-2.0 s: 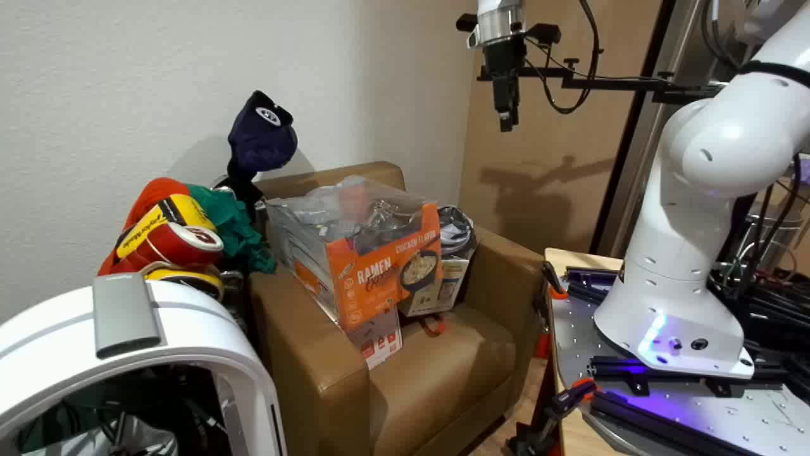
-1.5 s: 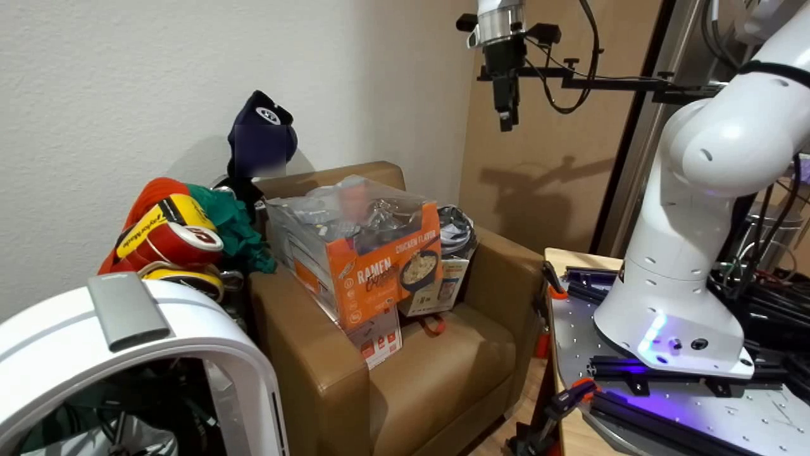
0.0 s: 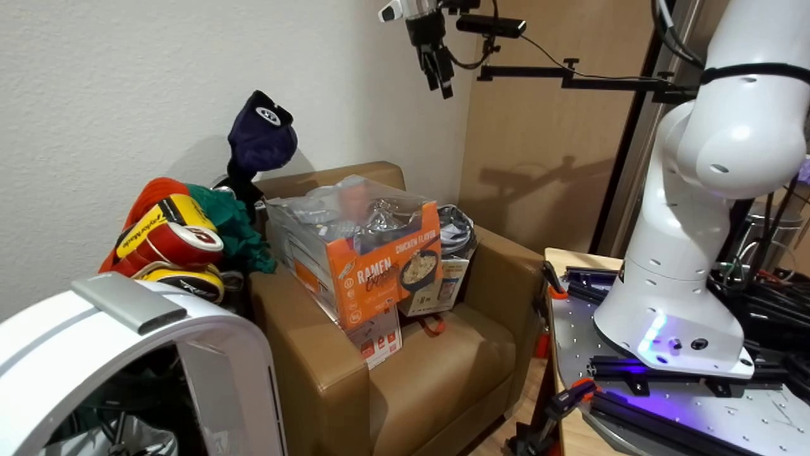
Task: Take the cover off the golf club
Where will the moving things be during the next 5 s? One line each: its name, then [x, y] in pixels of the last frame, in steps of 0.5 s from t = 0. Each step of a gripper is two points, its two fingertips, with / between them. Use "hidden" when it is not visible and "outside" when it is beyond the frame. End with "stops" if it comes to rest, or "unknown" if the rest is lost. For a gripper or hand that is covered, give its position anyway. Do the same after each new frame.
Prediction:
gripper: [436, 89]/[448, 97] [395, 86]/[414, 99] [348, 96]/[375, 109] [340, 94]/[368, 108] [312, 107]/[345, 119] [294, 119]/[329, 125] [283, 117]/[318, 125] [279, 128]/[313, 134] [285, 138]/[303, 140] [291, 140]/[293, 140] [288, 133]/[290, 133]

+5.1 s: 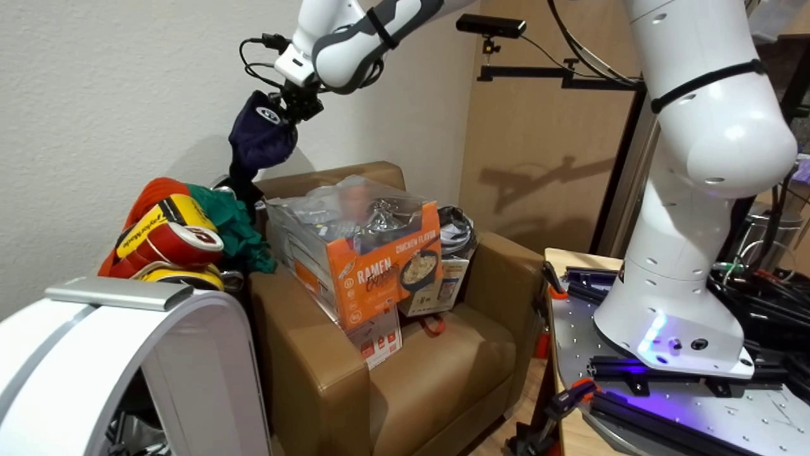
navy golf club cover: [263, 152] [268, 146] [276, 140] [287, 134] [301, 134] [316, 135] [333, 144] [349, 170] [346, 178] [333, 189] [321, 201]
gripper: [287, 130]/[290, 130] [287, 120]/[290, 120] [300, 108]/[303, 108] [314, 95]/[316, 96] [328, 103]/[331, 103] [348, 107]/[350, 108] [364, 114]/[366, 115] [371, 122]/[374, 122] [372, 128]/[375, 129] [355, 135]/[358, 136] [333, 148]/[336, 148]

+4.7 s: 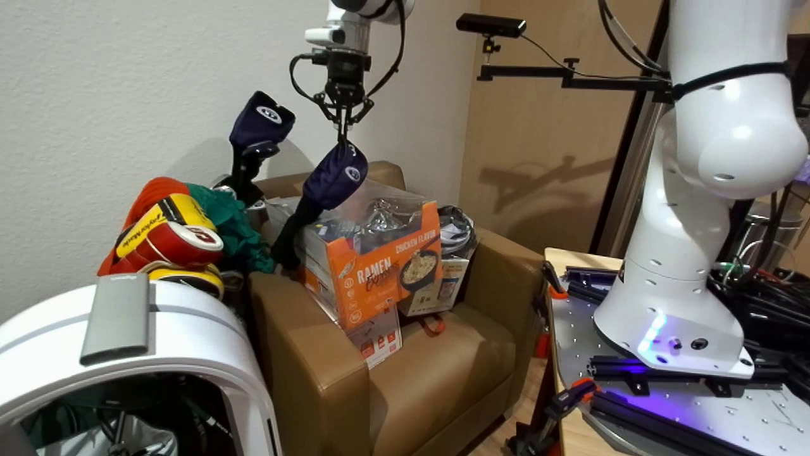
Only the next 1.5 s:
gripper: [341, 142]/[344, 143] [331, 150]/[339, 149] [310, 140]/[337, 139] [283, 138]/[323, 137]

